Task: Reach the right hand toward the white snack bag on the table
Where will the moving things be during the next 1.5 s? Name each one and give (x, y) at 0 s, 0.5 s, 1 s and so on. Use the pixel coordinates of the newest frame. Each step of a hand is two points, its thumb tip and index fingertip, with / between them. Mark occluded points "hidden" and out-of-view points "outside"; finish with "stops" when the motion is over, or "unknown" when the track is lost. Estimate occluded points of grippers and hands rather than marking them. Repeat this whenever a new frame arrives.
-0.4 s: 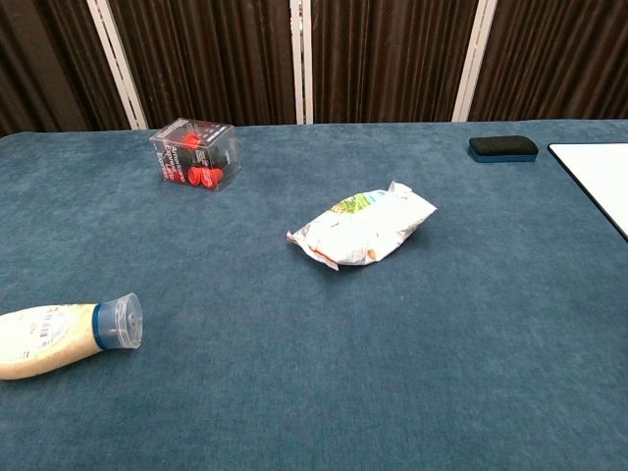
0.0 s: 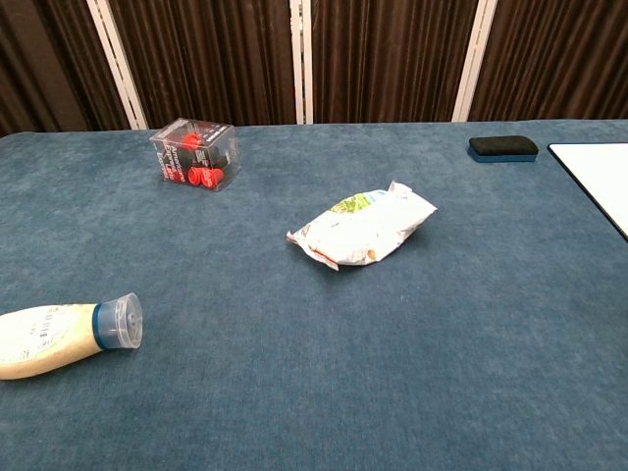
right robot hand: outside outside (562, 226)/(496, 183) (426, 250)/(383, 222)

